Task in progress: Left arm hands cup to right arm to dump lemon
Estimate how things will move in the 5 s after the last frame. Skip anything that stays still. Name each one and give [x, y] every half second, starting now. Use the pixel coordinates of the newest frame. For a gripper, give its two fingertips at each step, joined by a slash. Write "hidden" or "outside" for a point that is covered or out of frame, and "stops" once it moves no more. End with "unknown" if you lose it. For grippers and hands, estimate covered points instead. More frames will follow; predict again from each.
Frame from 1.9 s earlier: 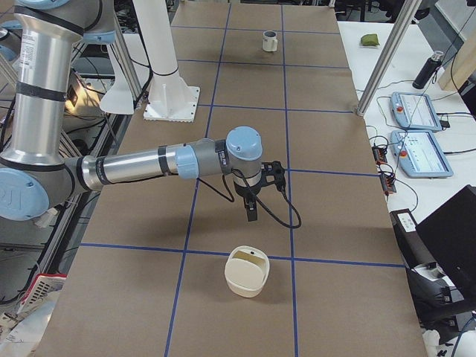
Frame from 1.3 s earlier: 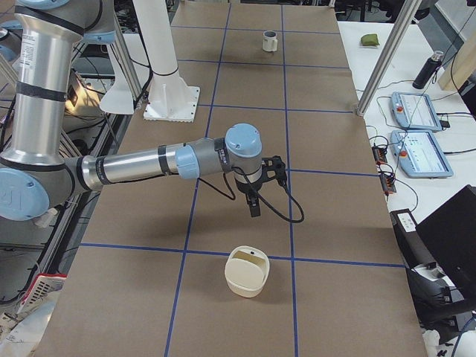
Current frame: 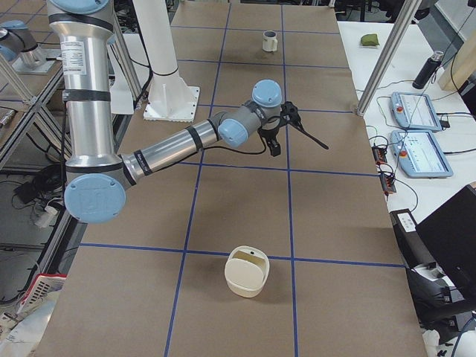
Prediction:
white mug: [270, 42] [270, 42] [270, 42] [270, 42] [271, 41] [271, 39] [274, 37] [282, 36] [280, 48] [278, 56] [274, 58]
robot's left gripper: outside/[269, 3] [272, 11]/[269, 17] [270, 23]/[268, 29] [270, 28]/[269, 33] [270, 34]/[270, 38] [270, 36]/[270, 36] [273, 31]/[273, 31] [286, 31]/[287, 31] [282, 45]/[282, 45] [270, 51]/[270, 51] [265, 54]/[266, 54]
robot's right gripper: [264, 136]/[273, 155] [260, 121]/[267, 137] [258, 119]/[266, 135] [258, 119]/[265, 135] [258, 119]/[265, 135] [259, 115]/[267, 131] [263, 104]/[273, 119] [261, 90]/[275, 99] [264, 73]/[277, 80] [261, 65]/[273, 71] [258, 65]/[269, 70]

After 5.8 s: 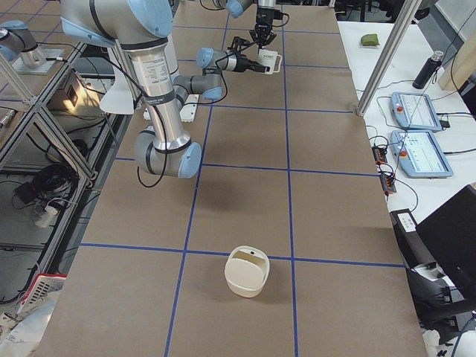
white mug: [269, 62] [266, 62] [263, 63] [264, 67] [264, 72] [269, 79] [278, 91] [283, 108] [287, 125] [287, 141] [275, 159]
robot's left gripper: [259, 56]/[260, 56] [257, 57]/[257, 57] [255, 57]/[256, 58] [253, 57]/[258, 57] [257, 51]/[270, 52] [266, 42]/[277, 44] [273, 33]/[279, 36] [278, 19]/[277, 26] [280, 12]/[275, 20] stops
robot's right gripper: [259, 66]/[270, 70] [259, 67]/[270, 70] [259, 66]/[269, 70] [260, 66]/[269, 69] [260, 70]/[270, 73] [263, 83]/[272, 86] [277, 91]/[286, 97] [293, 97]/[304, 105] [292, 114]/[303, 125] [275, 143]/[283, 159] [259, 169]/[262, 191]

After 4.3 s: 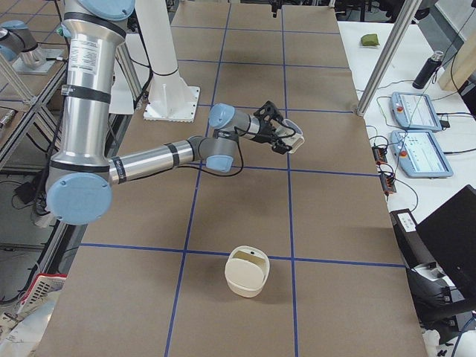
white mug: [290, 136] [280, 151] [266, 175] [252, 199] [242, 217] [242, 218] [242, 220] [242, 222] stops
robot's right gripper: [282, 134]/[291, 148] [263, 158]/[268, 178] [249, 188]/[250, 211] [242, 199]/[240, 219] [248, 201]/[243, 213] [251, 206]/[246, 212] [251, 213]/[247, 211] [251, 218]/[247, 211] [251, 222]/[246, 212] stops

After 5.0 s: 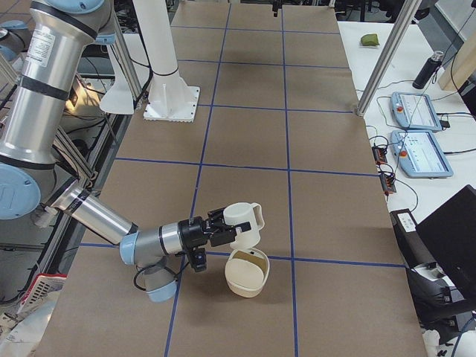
white mug: [243, 225] [246, 221] [248, 218] [250, 214] [246, 209] [260, 189] [280, 163] [301, 136] [302, 113] [298, 92] [295, 75]
robot's left gripper: [280, 11]/[276, 19] [280, 11]/[276, 19] [280, 12]/[275, 19] [280, 12]/[275, 19] [279, 12]/[275, 19] [279, 12]/[275, 20] [278, 14]/[275, 21] [281, 16]/[279, 21] [279, 27]/[281, 30] [279, 33]/[284, 36] [284, 45]/[292, 47]
robot's right gripper: [252, 225]/[247, 212] [253, 213]/[249, 212] [257, 200]/[255, 215] [250, 196]/[252, 220] [242, 199]/[250, 221] [246, 186]/[261, 202] [274, 153]/[291, 167] [294, 133]/[309, 145] [298, 117]/[311, 126] [295, 92]/[305, 97] [291, 76]/[300, 82]

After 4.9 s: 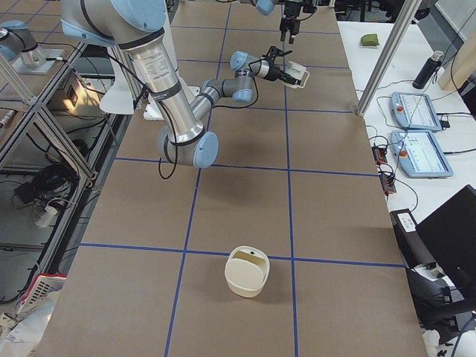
white mug: [295, 75] [292, 73] [289, 71] [286, 70] [285, 69] [284, 68] [284, 67] [284, 67] [284, 67] stops
robot's left gripper: [283, 43]/[290, 45] [286, 49]/[294, 51] [285, 54]/[290, 55] [283, 56]/[288, 57] [282, 59]/[285, 60] [280, 61]/[283, 62] [280, 62]/[281, 63] [280, 63]/[281, 63] [280, 63]/[280, 63] [281, 64]/[281, 64] [284, 66]/[284, 66]
robot's right gripper: [291, 78]/[300, 83] [289, 75]/[297, 80] [286, 74]/[293, 78] [284, 73]/[291, 77] [282, 72]/[289, 76] [281, 71]/[288, 74] [281, 70]/[288, 73] [280, 67]/[288, 72] [276, 66]/[285, 71] [265, 57]/[275, 62] [272, 54]/[283, 60]

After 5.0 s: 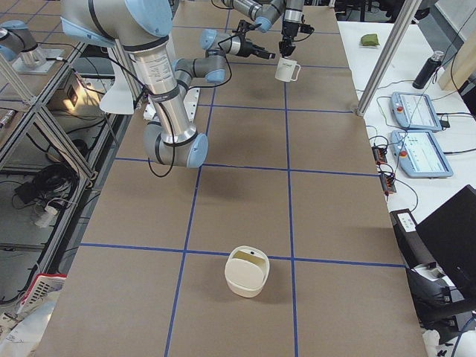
white mug: [286, 70] [284, 59] [282, 47] [279, 42] [275, 40] [272, 39] stops
robot's left gripper: [284, 66]/[284, 66] [286, 57]/[286, 58] [280, 43]/[280, 44] [275, 32]/[274, 33] [274, 31]/[274, 31] [274, 31]/[273, 32] [274, 28]/[273, 33] [277, 14]/[273, 21] outside/[270, 2] outside outside
robot's right gripper: [274, 55]/[285, 61] [290, 79]/[301, 87] [299, 107]/[310, 118] [302, 130]/[312, 144] [309, 150]/[319, 167] [306, 168]/[316, 187] [300, 182]/[308, 203] [296, 194]/[303, 216] [290, 216]/[298, 241] [277, 238]/[282, 266] [273, 241]/[278, 268]

